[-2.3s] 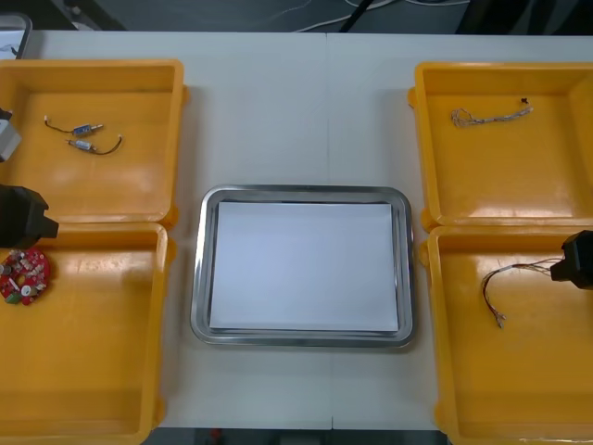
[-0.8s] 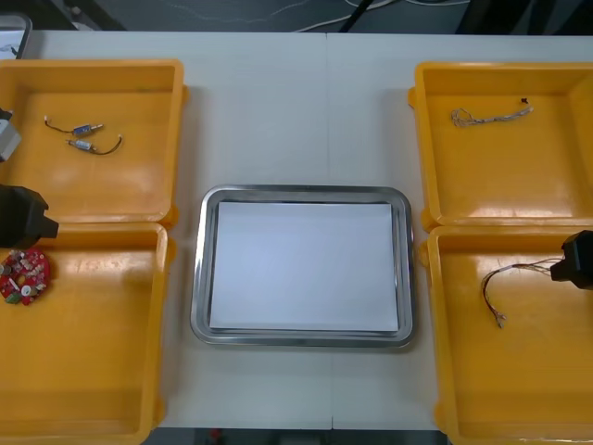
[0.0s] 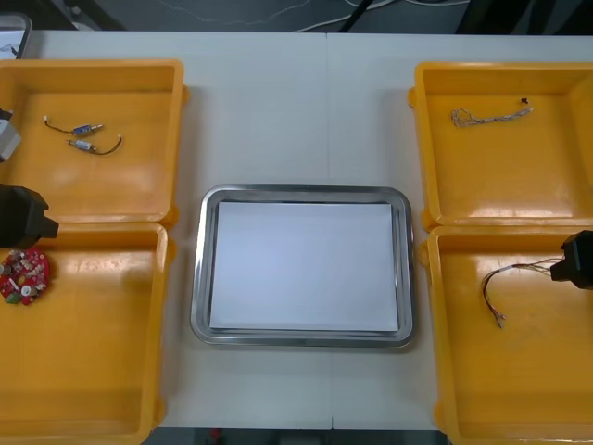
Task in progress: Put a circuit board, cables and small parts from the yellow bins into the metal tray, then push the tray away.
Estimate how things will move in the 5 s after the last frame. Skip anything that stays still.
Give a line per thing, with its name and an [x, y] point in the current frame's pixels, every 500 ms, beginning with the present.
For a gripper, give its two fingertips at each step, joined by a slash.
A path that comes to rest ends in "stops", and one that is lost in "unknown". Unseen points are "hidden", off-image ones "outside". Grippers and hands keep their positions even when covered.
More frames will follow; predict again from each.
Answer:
robot's left gripper: [54, 232]/[16, 230] [54, 232]/[16, 230] [54, 232]/[16, 230] [54, 241]/[17, 240] [52, 244]/[15, 242] [23, 253]/outside [10, 257]/outside outside outside outside [3, 308]/outside
robot's right gripper: [553, 276]/[590, 280] [553, 276]/[590, 280] [553, 276]/[590, 280] [550, 276]/[586, 281] [515, 269]/[548, 271] [487, 284]/[518, 282] [488, 290]/[518, 289] [475, 298]/[503, 295] [474, 301]/[503, 298] [488, 299]/[489, 299] [491, 304]/[492, 303]

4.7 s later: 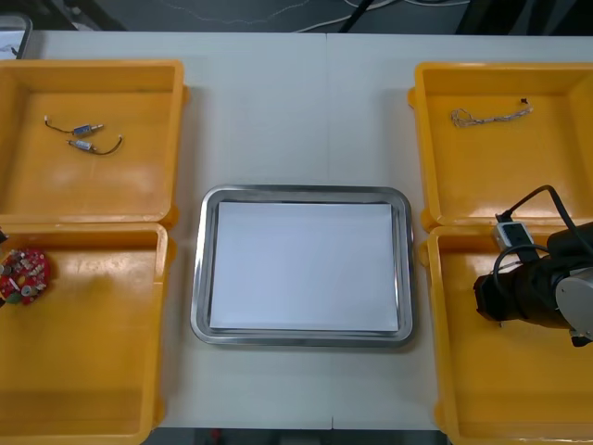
round red circuit board: [24, 275] [24, 275] [24, 275] [24, 275] [24, 275] [24, 275] [26, 275] [30, 278] [26, 282] [13, 283] [5, 267]
multicoloured wire harness: [511, 281] [530, 287] [565, 311] [550, 344] [520, 341] stops
robot's left gripper: [0, 302]/outside [3, 312]/outside [11, 309]/outside [15, 304]/outside [21, 306]/[4, 285] [23, 306]/[8, 288] [16, 298]/[14, 295] [19, 300]/[16, 297] [18, 304]/[15, 301] outside outside
robot's right gripper: [487, 298]/[488, 298] [503, 305]/[504, 305] [537, 327]/[537, 327] [526, 362]/[527, 363] [508, 367]/[540, 367] [516, 350]/[550, 359] [504, 309]/[533, 331] [512, 296]/[537, 323] [503, 299]/[528, 323] [495, 306]/[519, 330] [492, 311]/[515, 335]

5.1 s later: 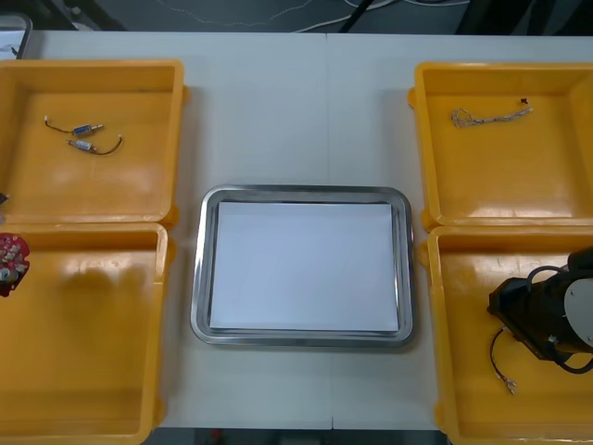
round red circuit board: [3, 264] [38, 241] [81, 234] [115, 237] [153, 240] [185, 246] [223, 258] [241, 276] hidden hidden hidden
multicoloured wire harness: [520, 341] [517, 337] [519, 337] [524, 320] [562, 309] [549, 279] [532, 254] [515, 255] stops
robot's left gripper: outside [35, 271]/[31, 270] [80, 264]/[76, 262] [121, 266]/[116, 265] [157, 268]/[152, 267] [191, 274]/[186, 273] [224, 283]/[219, 282] [247, 305]/[242, 303] [249, 309]/[245, 308] [251, 316]/[246, 315] [251, 315]/[247, 313]
robot's right gripper: [491, 311]/[514, 335] [501, 321]/[501, 322] [504, 323]/[505, 324] [514, 322]/[515, 322] [555, 311]/[556, 311] [539, 286]/[540, 286] [528, 263]/[529, 263] [507, 267]/[508, 266] [513, 270]/[514, 270] stops

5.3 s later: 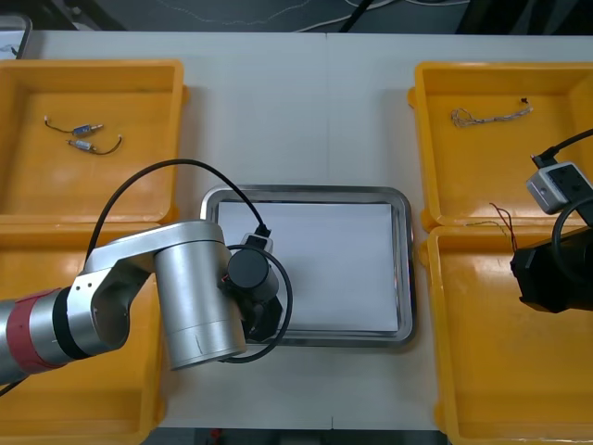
multicoloured wire harness: [516, 254] [516, 253] [516, 253] [504, 253] [446, 260] [394, 276] [375, 291] hidden hidden hidden hidden
robot's left gripper: [250, 315]/[246, 313] [267, 318]/[238, 309] [267, 322]/[237, 312] [230, 266]/[196, 262] [160, 207]/[125, 205] [113, 175]/[78, 180] [105, 134]/[76, 146] [51, 157]/[19, 170] [40, 151]/[11, 169] [27, 135]/outside [54, 117]/[31, 139]
robot's right gripper: [515, 269]/[516, 269] [518, 267]/[519, 267] [515, 266]/[516, 266] [513, 267]/[514, 267] [449, 268]/[450, 268] [393, 283]/[394, 282] [386, 298]/[386, 297] [357, 313]/[357, 312] [344, 309]/[345, 308] [335, 302]/[336, 300] [342, 314]/[348, 284]

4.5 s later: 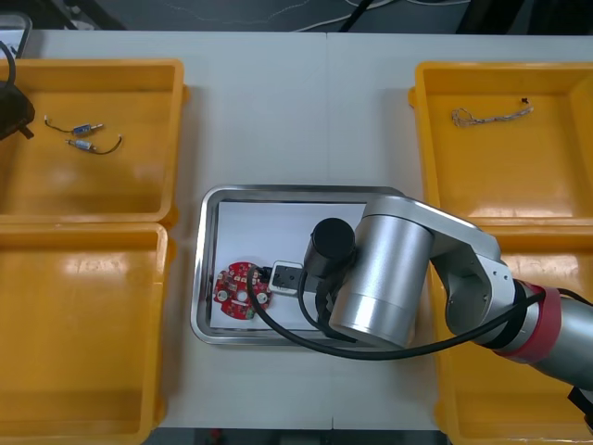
robot's left gripper: [27, 135]/outside [54, 117]/[31, 139] [63, 112]/[44, 133] [79, 126]/[61, 147] [88, 133]/[71, 154] [89, 141]/[72, 161] [89, 143]/[74, 160] [86, 150]/[82, 155] [86, 151]/[82, 156] [83, 149]/[78, 154] [77, 138]/[70, 143]
robot's right gripper: [335, 302]/[336, 300] [342, 314]/[348, 284] [347, 316]/[357, 283] [365, 269]/[385, 243] [385, 241]/[410, 218] [390, 236]/[415, 214] [412, 213]/[439, 194] [425, 209]/[453, 193] [402, 218]/[423, 195] [354, 237]/[371, 212] [329, 258]/[342, 233]

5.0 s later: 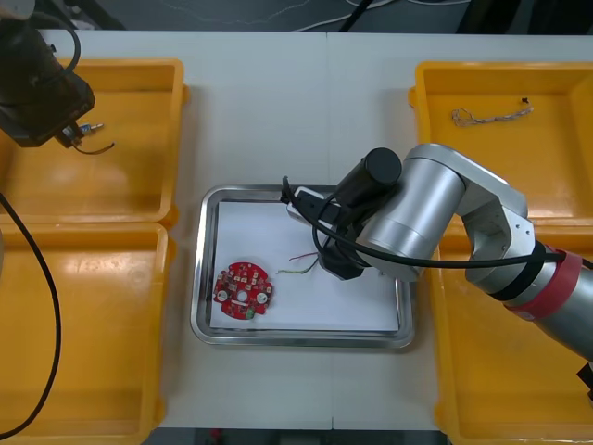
multicoloured wire harness: [344, 254] [344, 254] [343, 255] [341, 255] [340, 252] [344, 254] [346, 272] [347, 294] [344, 305] [342, 304] [340, 295]
small blue solenoid with black lead: [82, 142] [75, 146] [73, 154] [75, 170] [69, 191] [61, 206] stops
robot's left gripper: [77, 138]/[70, 143] [79, 131]/[72, 136] [70, 145]/[62, 148] [82, 158]/[74, 160] [71, 180]/[62, 181] [70, 189]/[60, 189] stops
robot's right gripper: [329, 258]/[342, 233] [334, 256]/[346, 231] [335, 258]/[347, 234] [340, 246]/[341, 245] [345, 244]/[346, 243] [352, 246]/[353, 245] [353, 270]/[353, 269] [355, 283]/[355, 281] [349, 302]/[349, 300] [346, 321]/[346, 291] [350, 309]/[352, 277]

